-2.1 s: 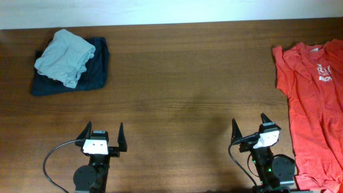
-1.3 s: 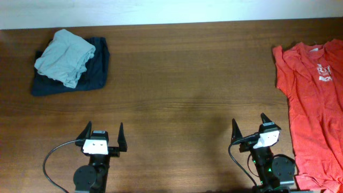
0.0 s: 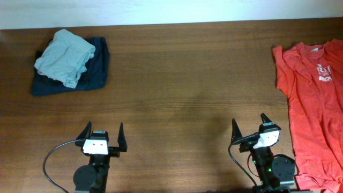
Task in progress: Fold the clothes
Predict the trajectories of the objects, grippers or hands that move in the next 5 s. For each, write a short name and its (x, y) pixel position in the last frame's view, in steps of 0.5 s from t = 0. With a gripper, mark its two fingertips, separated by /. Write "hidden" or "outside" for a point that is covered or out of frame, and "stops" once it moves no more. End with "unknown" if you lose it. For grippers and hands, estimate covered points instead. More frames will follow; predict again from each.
robot's right gripper: (234, 119)/(262, 114) (234, 119)/(262, 114) (234, 119)/(262, 114) (234, 119)/(262, 114) (234, 119)/(262, 114) (234, 119)/(262, 114) (234, 119)/(262, 114) (234, 119)/(262, 114) (238, 117)/(266, 113) (262, 93)/(297, 94) (278, 61)/(318, 63)

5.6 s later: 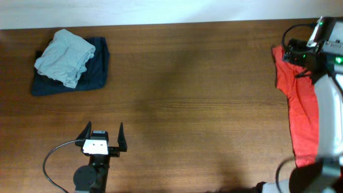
orange-red T-shirt with white logo: (317, 112) (317, 112) (317, 112) (317, 112) (317, 112) (319, 106) (315, 101) (289, 101) (257, 103) (237, 105) (235, 105)
robot's right gripper: (292, 49)/(320, 56) (280, 51)/(300, 56) (275, 56)/(290, 59) (272, 59)/(285, 62) (278, 60)/(278, 60) (305, 29)/(305, 30) (308, 17)/(309, 17) (203, 31)/(203, 31) (133, 71)/(133, 71) (125, 79)/(139, 65) (225, 40)/(245, 37)

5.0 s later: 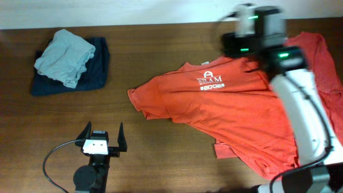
orange-red T-shirt with white logo: (235, 105) (235, 105) (235, 105) (235, 105) (235, 105) (235, 105) (232, 108) (228, 112) stops
robot's right gripper: (225, 40)/(245, 37) (273, 59)/(291, 62) (264, 69)/(278, 70) (264, 73)/(276, 74) (263, 76)/(275, 76) (267, 79)/(267, 79) (253, 60)/(253, 60) (215, 67)/(215, 67) (219, 66)/(220, 66) (246, 64)/(249, 63) (253, 78)/(254, 78)

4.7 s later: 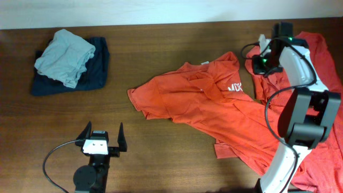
pinkish-red shirt: (308, 105) (311, 107) (315, 110) (319, 113) stops
robot's right gripper: (255, 71)/(257, 71) (257, 80)/(258, 80) (306, 86)/(308, 86) (318, 67)/(323, 68) (325, 85)/(325, 85) (327, 99)/(327, 100) (310, 139)/(310, 139) (307, 147)/(307, 147) (314, 143)/(314, 143) (308, 148)/(308, 148) (327, 138)/(327, 139)

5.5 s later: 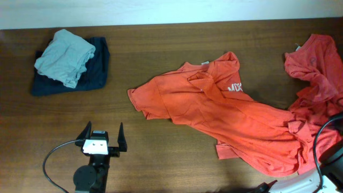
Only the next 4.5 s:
robot's left gripper: (90, 123)/(119, 123) (90, 123)/(119, 123) (90, 123)/(119, 123) (85, 118)/(116, 118) (94, 93)/(124, 97) (112, 75)/(137, 79) (114, 78)/(138, 80) stops
robot's right gripper: outside outside (282, 58)/(291, 64) (263, 61)/(280, 69) (234, 64)/(242, 63) (218, 78)/(227, 75) (206, 82)/(216, 75) (206, 86)/(214, 81) (218, 65)/(219, 65) (248, 48)/(248, 48)

